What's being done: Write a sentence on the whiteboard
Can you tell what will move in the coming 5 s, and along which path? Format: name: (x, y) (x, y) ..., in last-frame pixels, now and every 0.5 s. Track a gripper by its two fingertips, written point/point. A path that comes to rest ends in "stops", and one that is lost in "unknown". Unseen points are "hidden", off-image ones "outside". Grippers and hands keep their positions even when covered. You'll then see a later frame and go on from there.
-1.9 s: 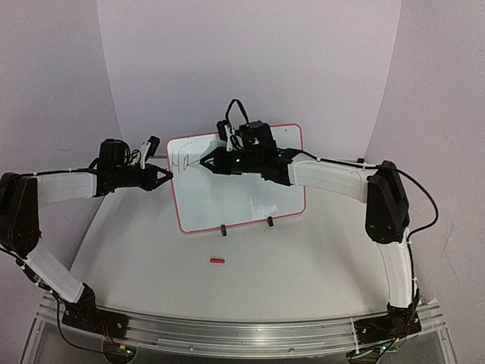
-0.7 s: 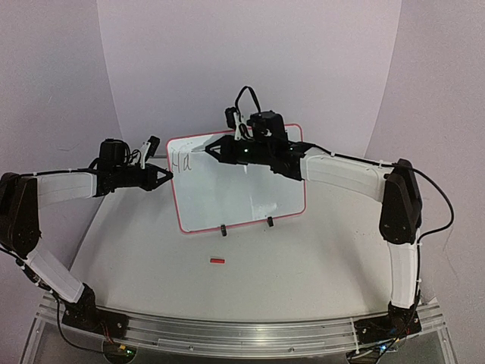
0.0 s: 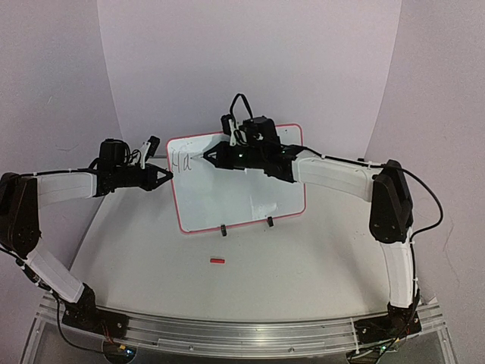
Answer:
white marker pen: (205, 155) (206, 174) (206, 163) (206, 152) (206, 150) (207, 156) (210, 159) (210, 161) (205, 163) (210, 158) (212, 151)
right gripper: (203, 153)/(203, 157) (203, 174)/(203, 177) (203, 162)/(203, 166) (204, 151)/(204, 155) (204, 149)/(204, 152) (204, 155)/(204, 158) (207, 159)/(207, 162) (207, 160)/(207, 163) (203, 163)/(203, 166) (208, 157)/(208, 160) (210, 150)/(210, 153)

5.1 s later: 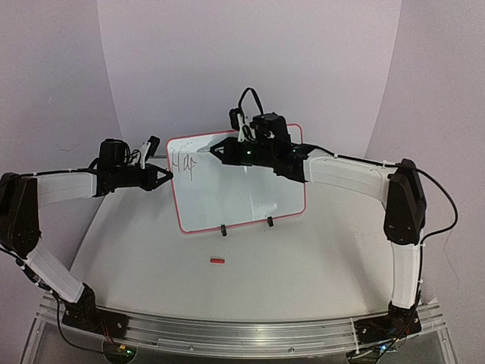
white marker pen: (212, 149) (214, 156) (214, 173) (214, 170) (214, 162) (214, 154) (216, 159) (217, 160) (214, 163) (216, 164) (227, 153)
right gripper: (210, 148)/(210, 152) (211, 155)/(211, 158) (211, 173)/(211, 176) (211, 169)/(211, 172) (211, 160)/(211, 164) (212, 153)/(212, 157) (213, 157)/(213, 161) (214, 160)/(214, 163) (211, 162)/(211, 165) (213, 163)/(213, 167) (225, 151)/(225, 155)

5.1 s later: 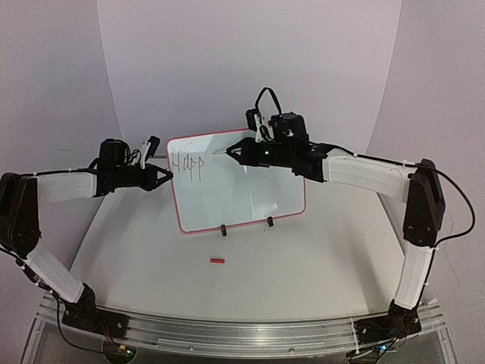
white marker pen: (229, 151) (225, 155) (223, 158) (223, 162) (223, 160) (222, 155) (222, 150) (224, 151) (227, 155) stops
right gripper: (227, 149)/(227, 153) (222, 154)/(222, 157) (220, 157)/(220, 160) (220, 161)/(220, 164) (220, 159)/(220, 162) (219, 154)/(219, 157) (219, 149)/(219, 152) (221, 151)/(221, 154) (224, 154)/(224, 157) stops

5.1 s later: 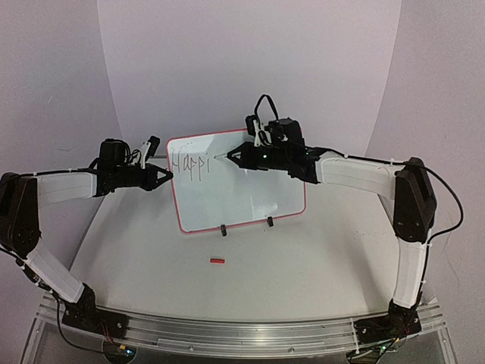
white marker pen: (230, 155) (229, 158) (229, 162) (231, 158) (232, 154) (233, 155) (236, 160) (240, 154) stops
right gripper: (227, 154)/(227, 157) (227, 157)/(227, 160) (227, 161)/(227, 164) (228, 157)/(228, 160) (229, 153)/(229, 156) (230, 154)/(230, 157) (233, 159)/(233, 162) (237, 153)/(237, 156) (236, 150)/(236, 154) (236, 153)/(236, 157) (238, 154)/(238, 157)

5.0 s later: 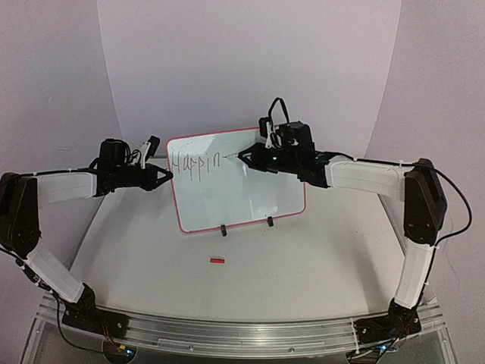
white marker pen: (240, 155) (241, 151) (239, 151) (239, 157) (244, 156) (250, 152) (251, 151) (248, 150) (247, 153) (248, 160) (247, 163)
right gripper: (238, 154)/(238, 157) (238, 150)/(238, 154) (237, 150)/(237, 153) (236, 156)/(236, 159) (241, 154)/(241, 158) (247, 150)/(247, 154) (248, 149)/(248, 153) (245, 149)/(245, 152) (244, 152)/(244, 156) (246, 160)/(246, 163) (245, 162)/(245, 166)

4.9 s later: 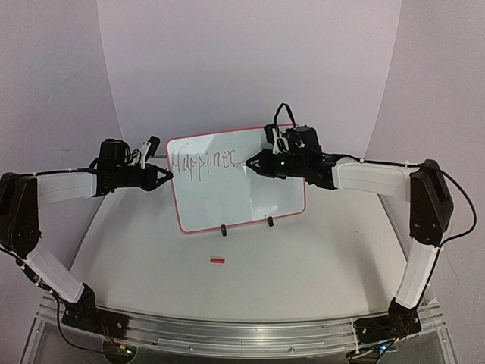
white marker pen: (248, 162) (245, 165) (252, 154) (255, 146) (251, 149) (251, 156) (254, 158) (256, 160) (258, 160) (268, 149) (270, 153)
right gripper: (246, 161)/(246, 165) (243, 164)/(243, 167) (250, 154)/(250, 157) (252, 144)/(252, 148) (248, 148)/(248, 151) (248, 155)/(248, 158) (252, 158)/(252, 161) (253, 159)/(253, 162) (255, 158)/(255, 162) (266, 147)/(266, 151) (268, 152)/(268, 155)

